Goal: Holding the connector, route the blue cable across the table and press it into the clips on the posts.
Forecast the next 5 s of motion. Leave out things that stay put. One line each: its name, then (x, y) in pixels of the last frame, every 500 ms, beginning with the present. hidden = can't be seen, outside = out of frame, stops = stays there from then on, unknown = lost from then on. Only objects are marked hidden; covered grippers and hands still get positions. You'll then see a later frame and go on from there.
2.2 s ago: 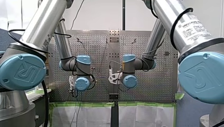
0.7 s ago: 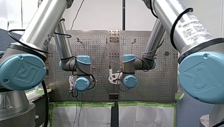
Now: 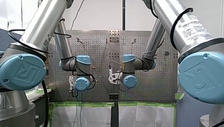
thin blue cable with connector: (81, 102) (81, 102) (81, 102) (81, 102) (81, 102) (80, 103) (80, 103) (79, 103) (79, 102) (80, 99) (81, 96)
robot's left gripper: (91, 77) (91, 77) (91, 77) (91, 77) (91, 77) (91, 77) (91, 77) (89, 78) (89, 78) (89, 72) (85, 62)
robot's right gripper: (120, 76) (120, 76) (120, 76) (120, 76) (120, 76) (120, 79) (121, 86) (121, 86) (121, 86) (114, 74) (109, 59)

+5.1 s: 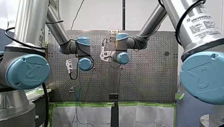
thin blue cable with connector: (81, 95) (80, 89) (77, 86) (77, 85) (76, 84) (74, 84) (73, 84) (73, 83) (72, 82) (72, 82) (73, 83)
robot's left gripper: (85, 60) (82, 49) (78, 42) (77, 39) (75, 38) (72, 38) (72, 39) (71, 40) (71, 43) stops
robot's right gripper: (108, 56) (105, 49) (103, 47) (100, 45) (98, 44) (96, 41) (96, 41) (96, 34) (96, 26) (95, 31) (95, 37)

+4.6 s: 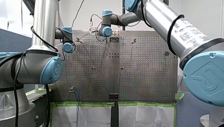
robot's left gripper: (69, 44) (71, 44) (72, 45) (74, 44) (78, 40) (80, 38) (82, 38) (83, 39) (85, 40) (85, 40) (84, 42)
robot's right gripper: (95, 32) (95, 38) (95, 41) (96, 42) (98, 43) stops

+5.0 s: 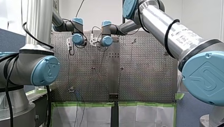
thin blue cable with connector: (75, 84) (77, 86) (82, 87) (83, 86) (83, 85) (82, 84) (82, 83) stops
robot's left gripper: (84, 42) (83, 48) (82, 58) (83, 65) (84, 67) (86, 69) (86, 66) (86, 70) (86, 68) stops
robot's right gripper: (98, 45) (98, 50) (99, 57) (99, 64) (102, 70) (105, 69) (108, 69) (110, 67) stops

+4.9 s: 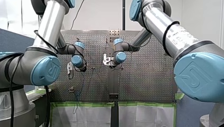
thin blue cable with connector: (83, 81) (83, 82) (83, 82) (83, 82) (84, 82) (84, 82) (84, 81) (84, 81) (84, 80) (84, 76) (84, 72)
robot's left gripper: (85, 68) (85, 67) (90, 66) (95, 65) (99, 66) (102, 68) (103, 70) (103, 69) (103, 64) (100, 57) (99, 47)
robot's right gripper: (111, 66) (111, 66) (111, 66) (112, 66) (111, 65) (111, 64) (111, 64) (112, 64) (112, 59) (113, 48) (114, 37)

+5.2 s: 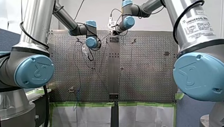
thin blue cable with connector: (84, 70) (90, 67) (92, 66) (92, 66) stops
robot's left gripper: (98, 44) (99, 38) (101, 42) (101, 44) (100, 41) (100, 43) (100, 44) (101, 43) (102, 39) (108, 36) (113, 38)
robot's right gripper: (114, 33) (116, 34) (117, 38) (119, 39) (122, 40) (123, 40) (123, 40) (123, 40) (125, 38) stops

